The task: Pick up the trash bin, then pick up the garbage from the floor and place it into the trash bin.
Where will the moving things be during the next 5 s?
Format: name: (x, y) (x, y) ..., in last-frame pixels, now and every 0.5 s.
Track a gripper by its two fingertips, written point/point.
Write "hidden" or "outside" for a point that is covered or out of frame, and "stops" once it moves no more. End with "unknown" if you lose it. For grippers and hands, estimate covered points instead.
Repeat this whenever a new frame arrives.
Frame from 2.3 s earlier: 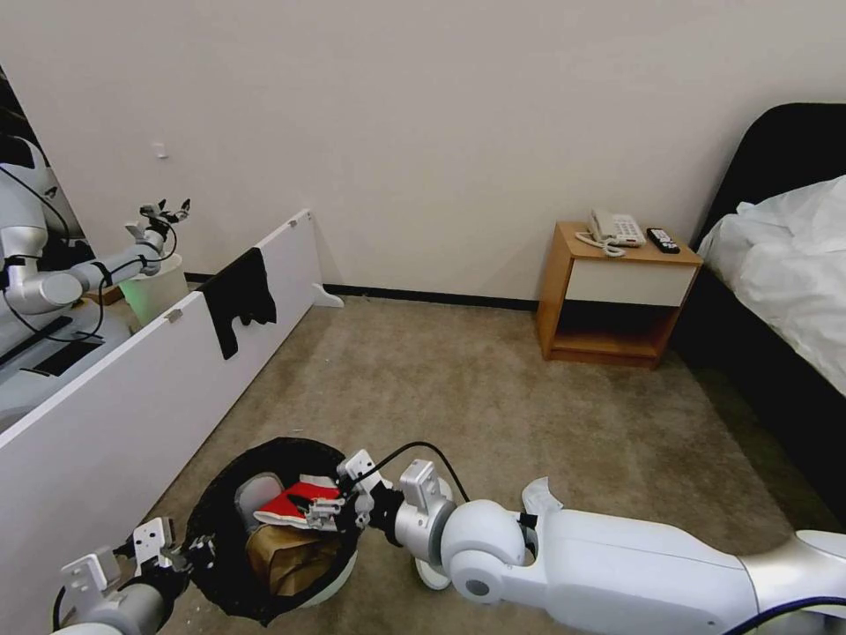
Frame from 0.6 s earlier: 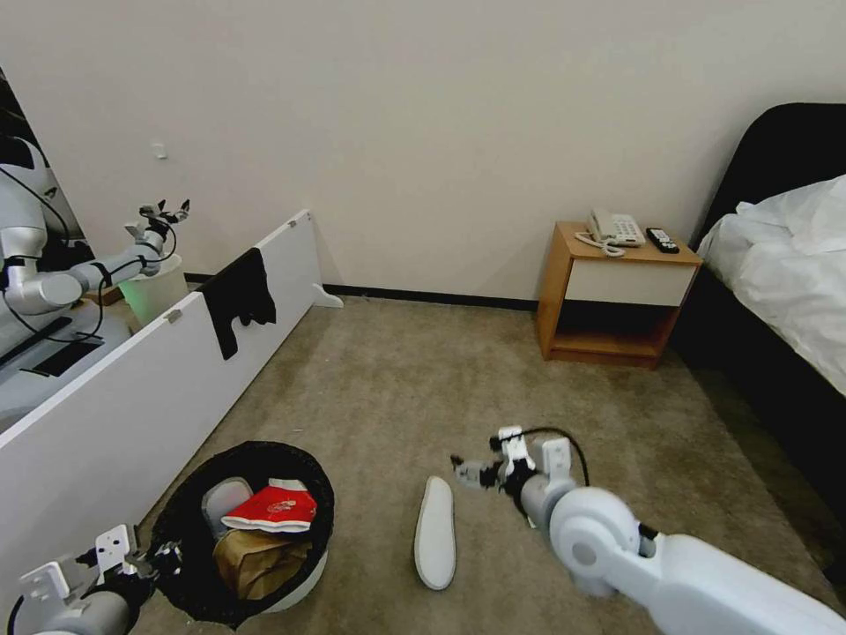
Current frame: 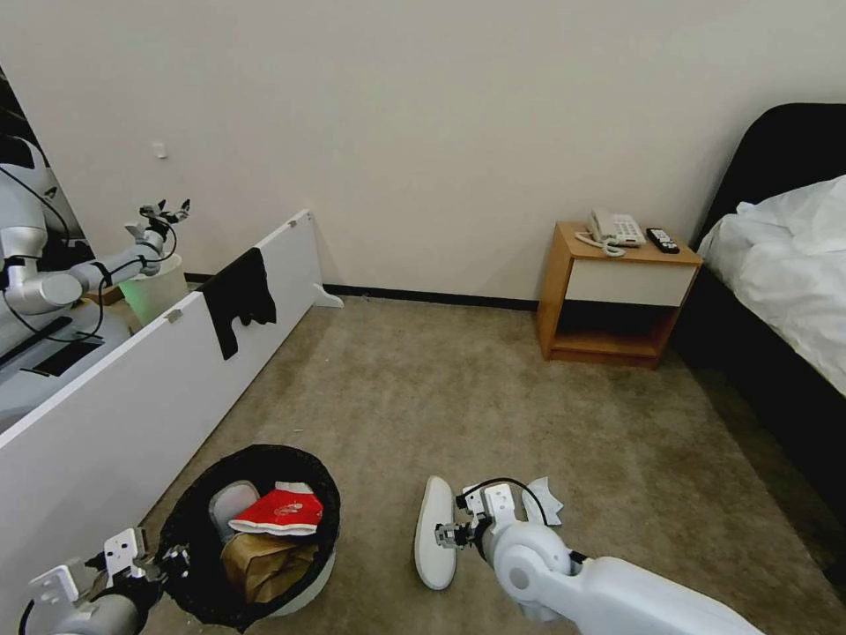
trash bin with black liner: (250, 536) (252, 537) (254, 537) (255, 537) (258, 537) (260, 537) (261, 537) (263, 536) (264, 535) stops
white slipper: (435, 533) (435, 533) (435, 533) (435, 533) (436, 533) (443, 530) (446, 527) (449, 525) (460, 500) (474, 455) (470, 415)
robot's left gripper: (188, 543)/(189, 542) (191, 545)/(192, 545) (193, 545)/(194, 544) (194, 545)/(195, 545) (199, 546)/(200, 545) (200, 545)/(201, 545) (202, 548)/(203, 548) (204, 544)/(205, 543) (205, 543)/(206, 543) stops
robot's right gripper: (486, 513)/(439, 526) (470, 518)/(426, 531) (441, 524)/(396, 539) (446, 531)/(402, 546) (452, 536)/(410, 552) (459, 538)/(423, 552) (448, 542)/(432, 548) (446, 539)/(445, 540) (477, 515)/(477, 515) (483, 469)/(483, 469) (497, 429)/(497, 429)

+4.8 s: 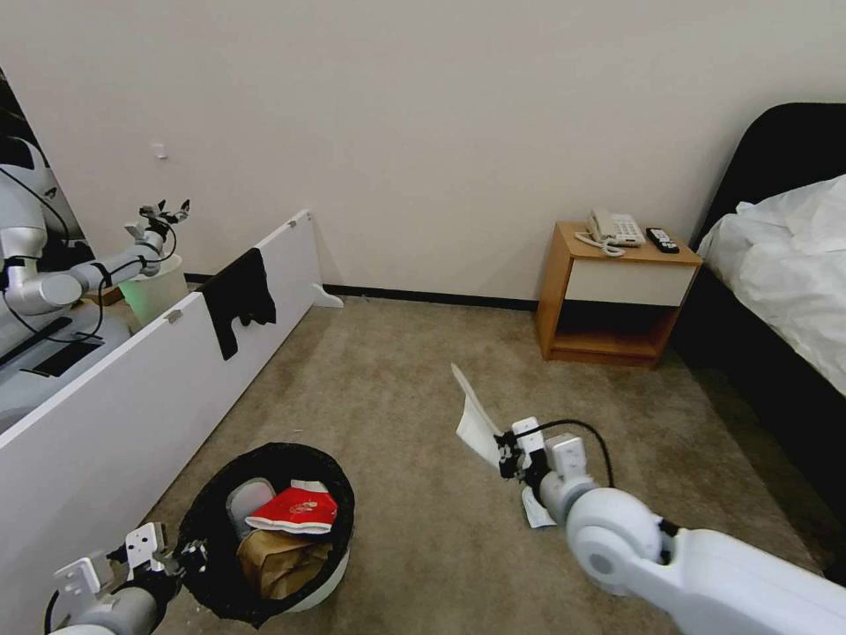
white slipper: (480, 423) (456, 403) (418, 388) (326, 392) (271, 419) (275, 451) (279, 482) (276, 489) (270, 489) (266, 492) (262, 500)
robot's right gripper: (497, 442)/(497, 442) (486, 417)/(486, 417) (446, 405)/(446, 405) (372, 412)/(371, 412) (316, 441)/(316, 441) (316, 476)/(316, 476) (316, 499)/(316, 499) (317, 513)/(316, 513) (309, 521)/(309, 521) (304, 516)/(293, 526) (306, 506)/(268, 539)

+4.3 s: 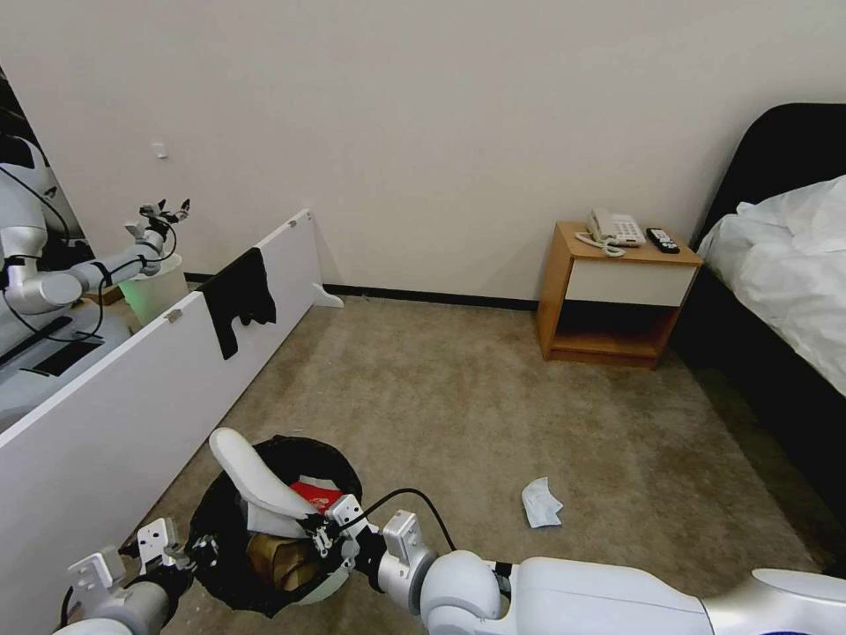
trash bin with black liner: (275, 525) (274, 526) (274, 526) (273, 527) (271, 527) (264, 529) (258, 530) (261, 533) stops
white slipper: (267, 489) (264, 497) (260, 505) (258, 511) (257, 512) (251, 513) (245, 515) (247, 517) stops
light blue face mask: (541, 504) (541, 504) (541, 504) (541, 504) hidden hidden (541, 504) (539, 504) (528, 500) (481, 491) (431, 489)
robot's left gripper: (218, 533)/(219, 532) (218, 533)/(219, 532) (217, 532)/(218, 532) (215, 533)/(216, 533) (213, 535)/(214, 534) (206, 535)/(207, 535) (195, 540)/(196, 539) (202, 539)/(203, 538) stops
robot's right gripper: (302, 522)/(302, 522) (304, 507)/(277, 531) (318, 506)/(266, 552) (339, 458)/(288, 497) (348, 429)/(294, 464) (432, 320)/(380, 337) (569, 253)/(519, 252) (674, 298)/(611, 302) (729, 353)/(655, 357) (729, 364)/(655, 365) (721, 367)/(649, 369)

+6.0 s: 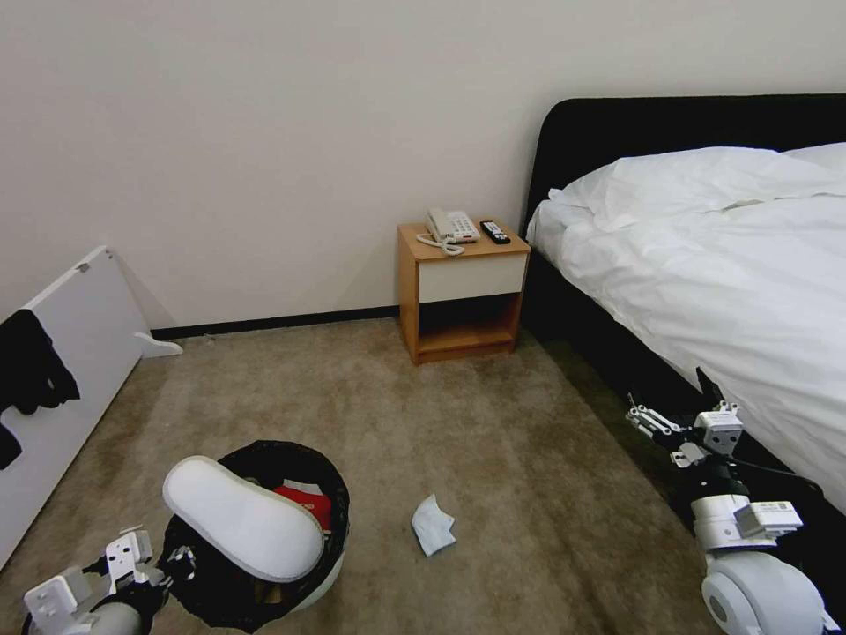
light blue face mask: (432, 525) (434, 560) (435, 587) stops
robot's right gripper: (700, 375)/(632, 378) (692, 375)/(624, 379) (684, 377)/(618, 383) (631, 435)/(575, 435) (590, 514)/(537, 515) (555, 548)/(505, 553) (513, 549)/(467, 558) (497, 552)/(453, 561) (471, 565)/(428, 580) (452, 565)/(409, 580) (448, 568)/(406, 584)

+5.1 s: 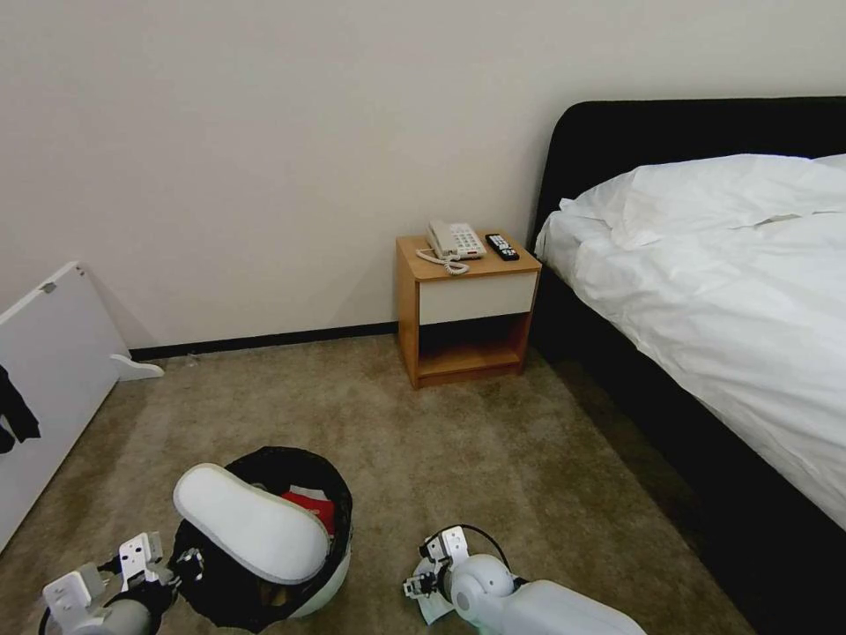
trash bin with black liner: (263, 538) (266, 538) (269, 537) (270, 535) (271, 531) (274, 528) (276, 525) stops
white slipper: (251, 524) (254, 524) (257, 524) (258, 521) (259, 516) (262, 514) (266, 511) (263, 508) (266, 508) (261, 512) (261, 513)
light blue face mask: (435, 587) (437, 587) (438, 587) (440, 542) (436, 450) (366, 420) (311, 450) (305, 504) (321, 513) (317, 515) (316, 518)
robot's left gripper: (204, 546)/(205, 545) (207, 545)/(208, 545) (209, 546)/(210, 545) (212, 544)/(213, 543) (213, 537)/(214, 536) (216, 534)/(217, 533) (219, 530)/(220, 529) (218, 527)/(219, 526) (221, 527)/(222, 526) stops
robot's right gripper: (450, 568)/(409, 585) (446, 580)/(423, 590) (434, 587)/(432, 588) (439, 576)/(439, 576) (432, 432)/(432, 432) (365, 364)/(365, 364) (304, 434)/(304, 434) (293, 494)/(293, 495) (314, 505)/(314, 506) (313, 510)/(313, 510) (320, 494)/(297, 509)

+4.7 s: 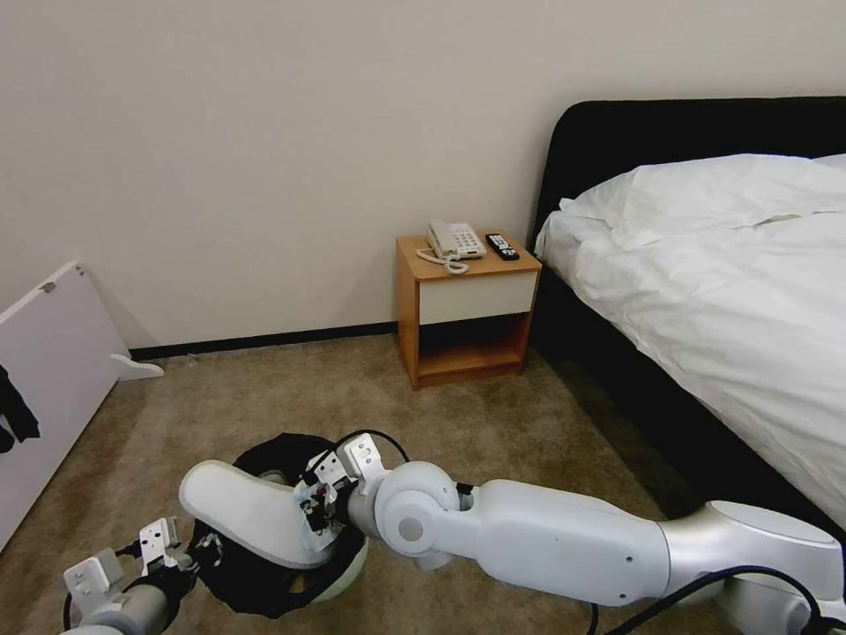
light blue face mask: (315, 516) (316, 520) (316, 529) (314, 528) (317, 533) (321, 540) (326, 546) (331, 552) stops
robot's left gripper: (224, 530)/(225, 529) (226, 530)/(227, 529) (225, 532)/(226, 531) (220, 532)/(222, 531) (211, 531)/(212, 531) (200, 531)/(201, 531) (210, 527)/(211, 527) (221, 525)/(222, 524) (225, 521)/(226, 521) (219, 518)/(220, 517) (215, 511)/(216, 510)
robot's right gripper: (310, 506)/(307, 508) (328, 491)/(293, 514) (338, 479)/(282, 516) (349, 426)/(290, 458) (430, 285)/(375, 287) (651, 157)/(596, 150) (748, 256)/(669, 260) (721, 341)/(636, 348) (714, 386)/(629, 386) (718, 394)/(633, 391) (721, 394)/(636, 390)

